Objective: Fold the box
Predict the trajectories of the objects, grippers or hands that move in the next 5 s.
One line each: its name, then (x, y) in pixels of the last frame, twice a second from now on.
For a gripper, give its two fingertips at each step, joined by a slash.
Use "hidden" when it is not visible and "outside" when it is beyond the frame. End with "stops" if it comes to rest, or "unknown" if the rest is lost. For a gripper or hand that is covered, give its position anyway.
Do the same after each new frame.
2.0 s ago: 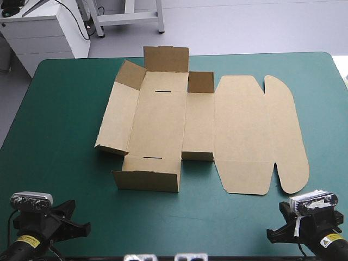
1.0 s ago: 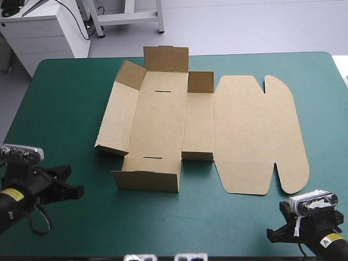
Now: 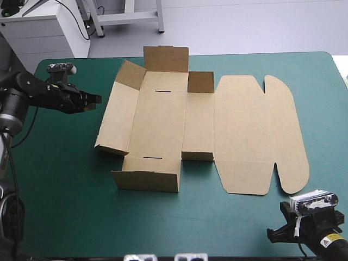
brown cardboard box: (202, 124) (202, 124) (202, 124) (203, 124) (204, 124) (205, 124) (203, 123) (207, 149) (207, 160) (208, 170) (209, 179)
left gripper: (94, 104)/(92, 108) (86, 105)/(85, 108) (96, 112)/(85, 118) (115, 123)/(99, 128) (127, 130)/(113, 134) (127, 131)/(121, 133) (125, 117)/(122, 119) (132, 105)/(130, 104) (149, 99)/(147, 94) (164, 109)/(163, 103) (179, 119)/(179, 111)
right gripper: (281, 204)/(283, 203) (281, 204)/(283, 203) (281, 204)/(283, 203) (281, 204)/(283, 203) (281, 204)/(283, 203) (281, 204)/(283, 203) (281, 204)/(283, 203) (281, 204)/(283, 203) (282, 202)/(284, 200) (284, 197)/(286, 195) (286, 191)/(288, 189)

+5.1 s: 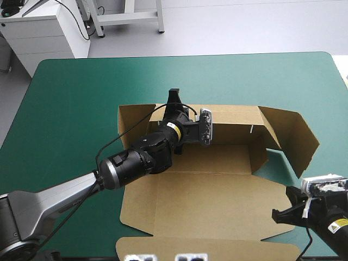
brown cardboard box: (209, 182) (209, 181) (209, 181) (206, 181) (197, 182) (191, 183) stops
right gripper: (287, 190)/(289, 188) (292, 137)/(294, 134) (281, 104)/(282, 102) (271, 111)/(272, 108) (258, 128)/(258, 125) (247, 141)/(247, 138) (235, 148)/(236, 145) (227, 156)/(228, 153) (232, 169)/(233, 166) (226, 164)/(226, 161) (220, 149)/(221, 146)

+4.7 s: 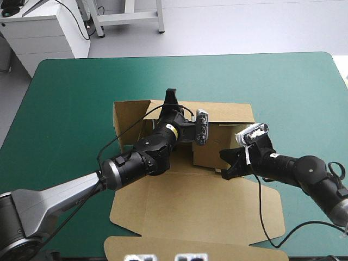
brown cardboard box: (191, 183) (193, 183) (196, 183) (201, 181) stops
right gripper: (220, 155)/(221, 152) (221, 145)/(222, 142) (222, 136)/(224, 133) (242, 129)/(244, 126) (298, 113)/(299, 109) (300, 92)/(301, 87) (275, 91)/(276, 87) (267, 104)/(267, 100) (264, 120)/(264, 116) (260, 135)/(261, 132) (257, 142)/(257, 138)

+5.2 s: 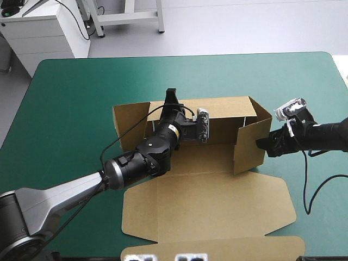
brown cardboard box: (203, 181) (204, 180) (209, 179) (211, 177) (205, 173) (201, 170) (198, 169) (195, 168) (194, 167) (194, 167) (194, 171)
left gripper: (180, 118)/(180, 110) (180, 117)/(180, 109) (178, 117)/(178, 109) (176, 116)/(176, 109) (173, 115)/(173, 107) (172, 114)/(172, 107) (172, 114)/(172, 107) (172, 114)/(172, 107) (172, 114)/(172, 107) (172, 114)/(172, 106) (168, 110)/(166, 102)
right gripper: (256, 144)/(256, 141) (247, 140)/(247, 137) (238, 134)/(238, 131) (232, 127)/(233, 124) (226, 119)/(227, 116) (222, 115)/(223, 111) (218, 118)/(218, 115) (213, 122)/(214, 119) (211, 125)/(212, 121) (211, 124)/(212, 121) (215, 127)/(216, 123)

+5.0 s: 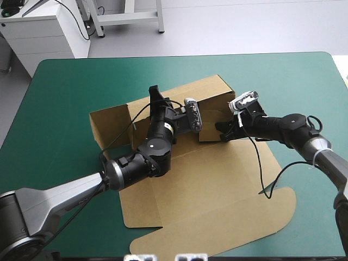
brown cardboard box: (194, 171) (195, 177) (196, 179) (196, 178) (198, 176) (201, 173) (203, 172) (203, 172) (203, 171) (203, 170) (201, 174)
left gripper: (167, 110)/(166, 102) (176, 111)/(175, 103) (179, 111)/(179, 104) (179, 111)/(179, 104) (179, 111)/(178, 104) (178, 111)/(177, 104) (178, 114)/(177, 103) (180, 125)/(176, 99) (167, 124)/(151, 97) (154, 124)/(126, 94) (120, 110)/(77, 89)
right gripper: (215, 127)/(216, 123) (225, 140)/(226, 137) (228, 150)/(229, 147) (227, 150)/(228, 147) (226, 141)/(236, 136) (231, 130)/(250, 124) (236, 123)/(252, 119) (237, 123)/(248, 121) (239, 122)/(247, 120) (240, 121)/(246, 119) (241, 125)/(245, 124)

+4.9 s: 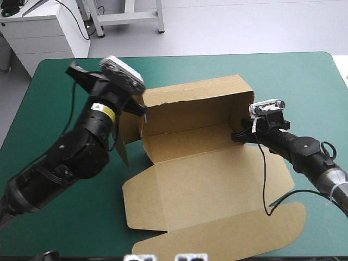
brown cardboard box: (202, 171) (200, 183) (202, 188) (205, 186) (208, 184) (208, 181) (205, 176) (202, 172) (199, 145) (196, 140) (195, 136)
left gripper: (134, 115)/(94, 89) (78, 97)/(27, 89) (62, 98)/(13, 94) (69, 102)/(22, 98) (75, 106)/(30, 102) (76, 108)/(34, 106) (70, 108)/(32, 110) (64, 108)/(29, 114) (84, 86)/(81, 85) (107, 87)/(105, 88) (125, 89)/(124, 91)
right gripper: (241, 121)/(245, 120) (241, 137)/(245, 135) (243, 139)/(247, 138) (242, 123)/(247, 122) (240, 108)/(246, 107) (237, 101)/(243, 100) (231, 109)/(237, 107) (226, 116)/(230, 115) (240, 84)/(244, 83) (236, 78)/(240, 77) (233, 73)/(237, 72)

